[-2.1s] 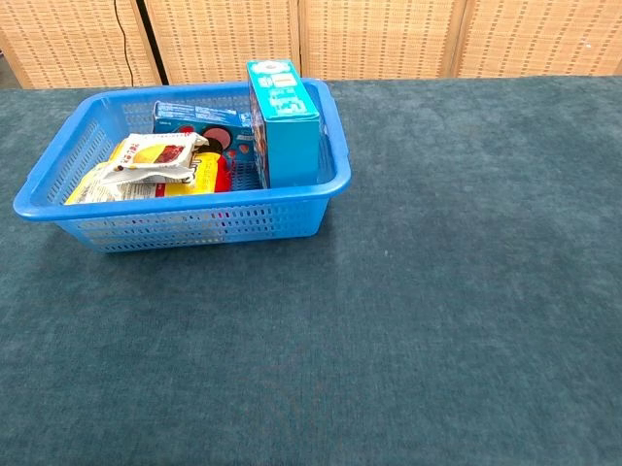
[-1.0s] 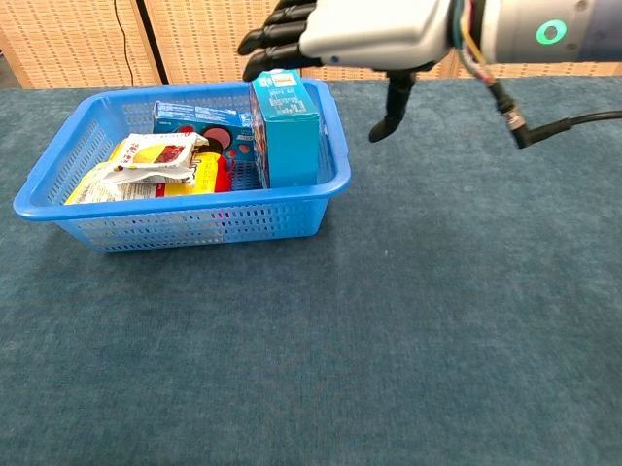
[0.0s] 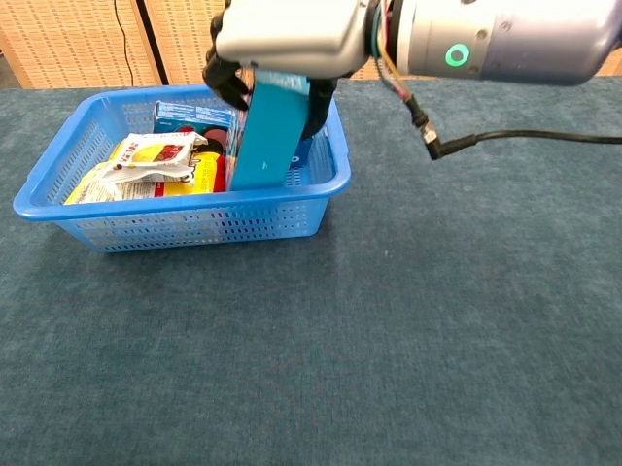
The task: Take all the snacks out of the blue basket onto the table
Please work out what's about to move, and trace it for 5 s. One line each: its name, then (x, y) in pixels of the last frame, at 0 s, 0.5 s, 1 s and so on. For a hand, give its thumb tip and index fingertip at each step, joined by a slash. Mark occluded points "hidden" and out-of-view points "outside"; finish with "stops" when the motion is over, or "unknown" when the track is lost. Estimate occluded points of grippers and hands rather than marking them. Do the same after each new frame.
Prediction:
teal cookie box: (268, 124) (317, 10) (476, 28) (472, 78) (391, 134) (417, 136) stops
white snack packet: (153, 158) (153, 158) (153, 158) (153, 158) (153, 158) (153, 158) (153, 158) (153, 157) (154, 156) (154, 154) (142, 136)
left robot hand: outside outside outside outside outside outside (54, 151)/(119, 47) (118, 168)/(180, 74) (161, 178)/(214, 94) (159, 181)/(202, 120) (149, 158)/(178, 117)
right robot hand: (303, 137)/(245, 108) outside (547, 18)/(539, 0) (497, 87)/(480, 20) (470, 128)/(416, 2) outside outside outside outside outside outside

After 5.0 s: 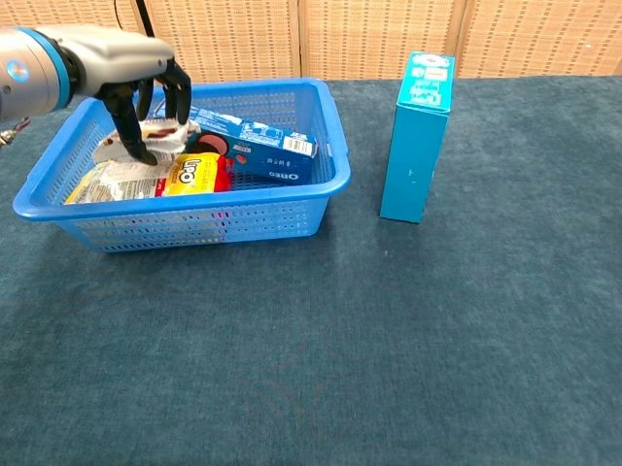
white snack packet: (147, 140) (71, 81) (6, 98) (15, 209) (16, 217) stops
long blue Oreo box: (234, 145) (234, 143) (234, 143) (234, 143) (234, 143) (234, 143) (233, 141) (199, 120) (107, 63) (40, 79) (11, 156)
left robot hand: (154, 162)/(183, 121) (82, 103)/(106, 59) outside (9, 165)/(44, 72) (110, 133)/(157, 38) (154, 150)/(198, 71) (169, 155)/(201, 99) (167, 149)/(186, 108) outside outside outside

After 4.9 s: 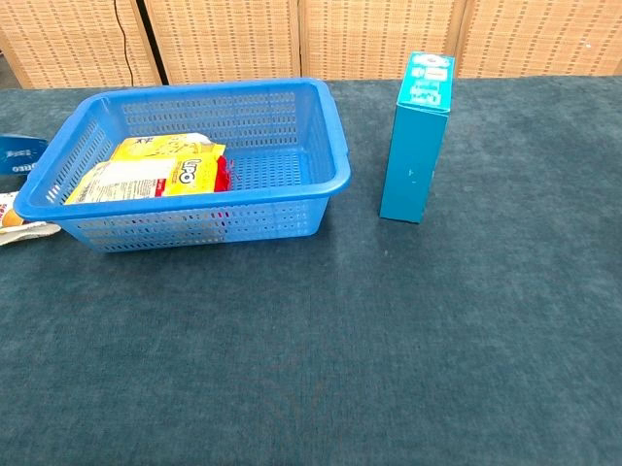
long blue Oreo box: (12, 154) (6, 166) stops
yellow and red Lipo bag: (151, 186) (151, 186) (151, 186) (159, 184) (161, 154) (156, 83) (185, 133) (170, 305) (163, 309) stops
left robot hand: outside (40, 120)/(99, 22) (107, 203)/(169, 128) (118, 205)/(185, 133) (131, 175)/(168, 117) (120, 104)/(156, 22) (141, 145)/(204, 42) (129, 246)/(241, 128) (124, 138)/(188, 41) (154, 161)/(201, 82) (158, 183)/(203, 111)

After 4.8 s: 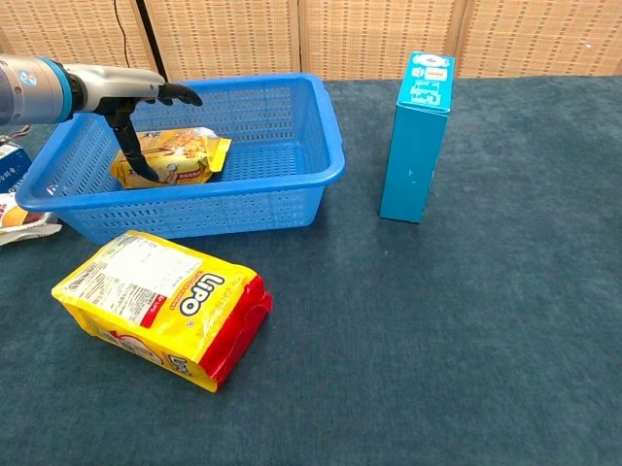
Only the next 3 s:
yellow cracker pack: (169, 157) (170, 156) (165, 155) (190, 116) (309, 109) (352, 247) (349, 305)
left robot hand: (157, 179)/(200, 104) (159, 188)/(206, 122) (169, 173)/(194, 126) (191, 131)/(218, 73) (289, 143)/(359, 43) (324, 256)/(431, 136) (206, 168)/(291, 32)

